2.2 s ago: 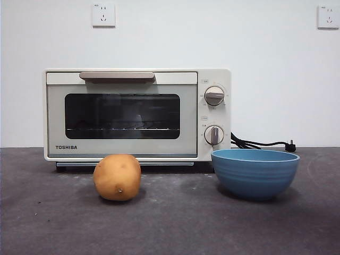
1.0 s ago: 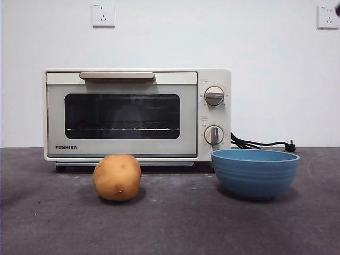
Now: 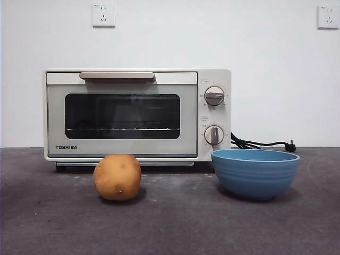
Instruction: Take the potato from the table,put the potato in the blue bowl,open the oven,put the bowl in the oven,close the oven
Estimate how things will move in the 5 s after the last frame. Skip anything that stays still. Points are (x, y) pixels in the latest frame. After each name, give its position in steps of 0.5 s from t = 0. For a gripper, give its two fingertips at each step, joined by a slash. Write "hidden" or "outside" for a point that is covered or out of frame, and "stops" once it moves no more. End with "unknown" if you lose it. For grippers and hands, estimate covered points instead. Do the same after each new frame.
orange-brown potato: (117, 177) (117, 177) (117, 177) (117, 177) (117, 177) (119, 156) (146, 125) (241, 96) (248, 153) (250, 168) (251, 169)
right gripper: outside outside outside (143, 30)/(192, 72) (95, 127)/(152, 140) (96, 136)/(147, 143) (125, 119)/(169, 123) (221, 93)/(262, 92) (227, 152)/(266, 149) (223, 161)/(265, 159) (251, 85)/(297, 97)

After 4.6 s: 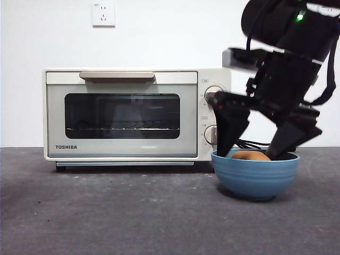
orange-brown potato: (251, 169) (251, 169) (251, 169) (251, 169) (251, 169) (251, 169) (251, 169) (252, 169) (242, 136) (183, 95) (149, 95)
blue bowl: (256, 174) (256, 174) (256, 174) (256, 174) (256, 174) (256, 174) (256, 174) (257, 174) (245, 140) (184, 100) (149, 98)
oven door with glass window: (122, 114) (122, 114) (122, 114) (120, 114) (115, 132) (108, 167) stops
right gripper: (220, 159)/(266, 158) (256, 73)/(302, 86) (278, 19)/(325, 41) (280, 20)/(328, 42) (288, 26)/(335, 45) (298, 42)/(339, 59) (292, 99)/(335, 108) (281, 161)/(309, 166) (279, 135)/(285, 137) (217, 97)/(222, 100) (178, 99)/(182, 101)
left gripper: outside outside (85, 38)/(88, 35) (112, 74)/(115, 72) (105, 83)/(109, 81) (79, 98)/(82, 96) outside outside outside outside outside

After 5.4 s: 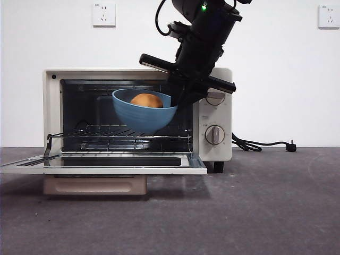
orange-brown potato: (146, 107) (157, 110) (153, 113) (152, 114) (152, 114) (152, 114) (152, 114) (152, 114) hidden hidden hidden
blue bowl: (145, 110) (156, 113) (153, 117) (152, 117) (152, 117) (152, 117) (152, 117) (152, 117) (154, 116) (155, 114) (156, 113)
oven door with glass window: (108, 168) (108, 168) (108, 168) (108, 168) (108, 168) (108, 168) (108, 168) (108, 168) (111, 143) (118, 118) (123, 114)
right gripper: (172, 111)/(176, 113) (182, 111)/(186, 114) (173, 103)/(188, 116) (179, 80)/(198, 91) (189, 52)/(209, 60) outside outside outside outside outside outside
left gripper: outside outside outside outside outside (17, 57)/(21, 54) (4, 145)/(7, 143) (7, 181)/(10, 178) (25, 157)/(29, 154) (43, 113)/(45, 110) (41, 61)/(43, 59)

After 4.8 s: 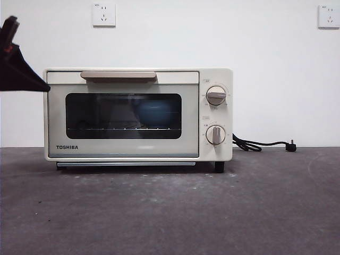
left gripper: (48, 91)/(50, 88) (32, 27)/(35, 24) outside outside outside outside outside outside outside outside outside

